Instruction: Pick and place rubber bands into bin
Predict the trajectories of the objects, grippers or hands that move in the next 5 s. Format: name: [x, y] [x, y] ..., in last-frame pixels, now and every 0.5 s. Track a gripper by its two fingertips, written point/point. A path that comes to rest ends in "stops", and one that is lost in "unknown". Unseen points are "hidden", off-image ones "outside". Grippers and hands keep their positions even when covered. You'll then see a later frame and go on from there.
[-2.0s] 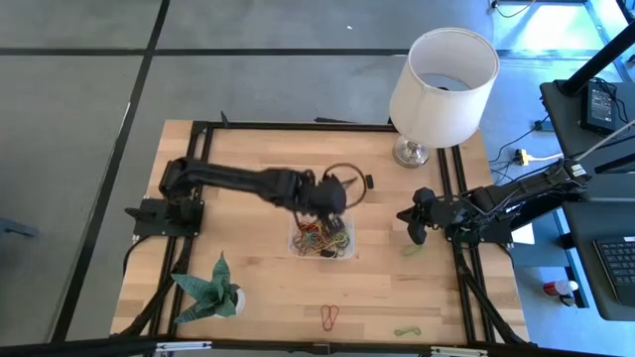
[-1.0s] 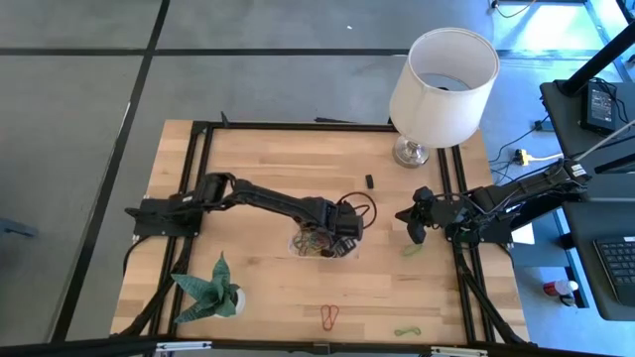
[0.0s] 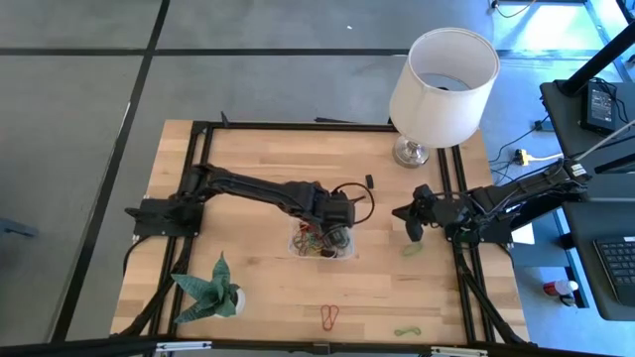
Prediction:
small black block: [369, 181] [369, 181] [369, 181] [364, 175] [359, 169] hidden hidden hidden hidden hidden hidden
robot's left gripper: [330, 216]/[331, 219] [328, 194]/[328, 194] [304, 172]/[304, 172] [279, 164]/[279, 164] [261, 171]/[261, 171] [254, 177]/[254, 177] [253, 176]/[253, 176] [253, 175]/[253, 176] [253, 176]/[253, 176] [255, 190]/[255, 190] [255, 192]/[255, 192]
robot's right gripper: [392, 214]/[392, 213] [386, 201]/[387, 199] [372, 197]/[379, 190] [358, 192]/[368, 186] [352, 192]/[352, 191] [354, 178]/[355, 178] [351, 172]/[363, 170] [354, 173]/[358, 172] [342, 182]/[342, 182] [310, 226]/[310, 226] [298, 236]/[298, 236]

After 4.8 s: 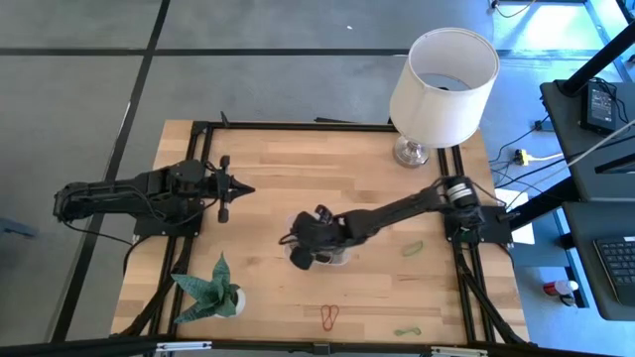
red rubber band: [329, 316] [329, 316] [329, 316] [329, 316] [329, 316] [329, 316] [329, 316] [329, 316] [329, 317] [328, 317] [329, 296]
robot's left gripper: [255, 191]/[255, 191] [255, 192]/[255, 192] [255, 192]/[255, 192] [256, 190]/[256, 190] [275, 212]/[275, 212] [308, 271]/[308, 271] [334, 294]/[327, 301] [335, 307]/[329, 312] [331, 312]/[326, 315] [328, 311]/[328, 311] [345, 299]/[345, 299]
robot's right gripper: [295, 236]/[295, 236] [297, 236]/[299, 234] [295, 236]/[300, 229] [312, 231]/[316, 225] [366, 244]/[367, 243] [388, 254]/[388, 254] [395, 263]/[395, 263] [400, 269]/[400, 268] stops

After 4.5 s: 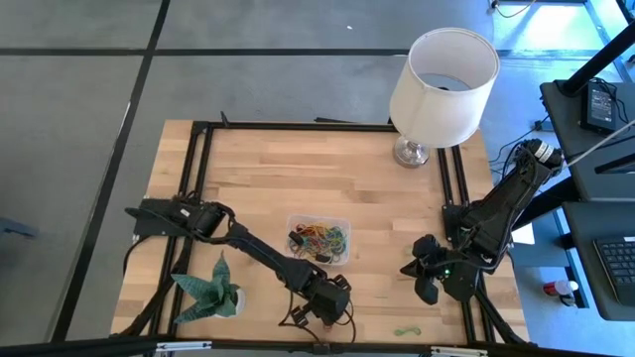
red rubber band: [328, 317] [329, 296] [329, 275] [329, 254] stops
robot's left gripper: [328, 311]/[328, 311] [345, 299]/[345, 299] [347, 251]/[347, 251] [323, 232]/[323, 232] [322, 235]/[322, 235] [308, 226]/[308, 226] [279, 210]/[278, 210] [270, 206]/[270, 206] stops
robot's right gripper: [401, 273]/[402, 272] [400, 273]/[400, 272] [400, 272]/[400, 272] [398, 268]/[398, 267] [400, 255]/[400, 255] [413, 244]/[418, 240] [421, 244]/[428, 241] [416, 251]/[422, 250] [412, 246]/[412, 246] [380, 227]/[380, 226] [319, 231]/[319, 231]

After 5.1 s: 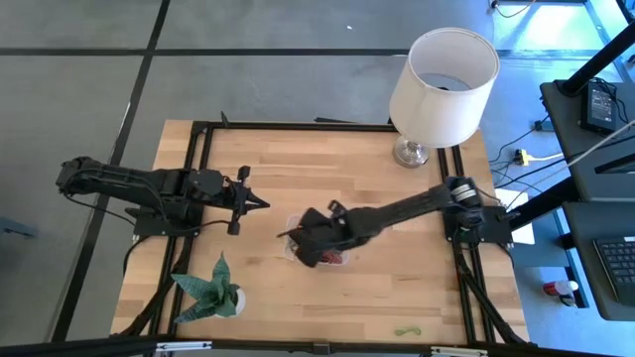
robot's left gripper: [270, 206]/[270, 206] [270, 206]/[270, 206] [270, 206]/[270, 206] [267, 205]/[267, 205] [259, 199]/[259, 199] [250, 197]/[250, 197] stops
robot's right gripper: [310, 231]/[310, 231] [307, 234]/[308, 233] [310, 235]/[315, 229] [343, 246]/[348, 239] [381, 261]/[387, 256] [387, 260]/[393, 255] [389, 260]/[396, 255] [399, 287]/[403, 280] [410, 329]/[409, 320] [414, 338]/[413, 329] [404, 324]/[404, 323]

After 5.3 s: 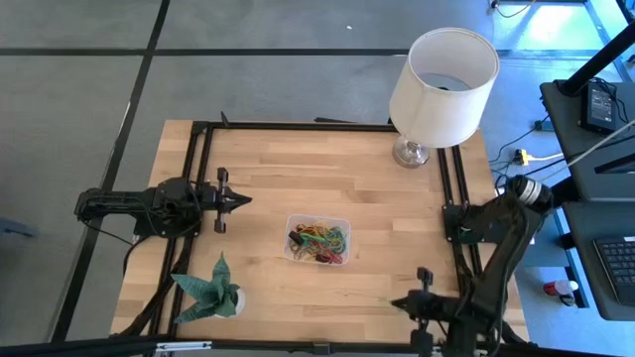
twisted green rubber band: [388, 300] [350, 272] [312, 244] hidden hidden hidden hidden hidden [326, 240] stops
robot's right gripper: [394, 306]/[394, 306] [346, 268]/[346, 267] [321, 249]/[321, 249] [326, 254]/[326, 252] [328, 256]/[331, 247] [327, 253]/[331, 241] [323, 246]/[327, 233] [322, 244]/[324, 238] [333, 238]/[333, 238] [364, 222]/[364, 222] [387, 212]/[387, 212]

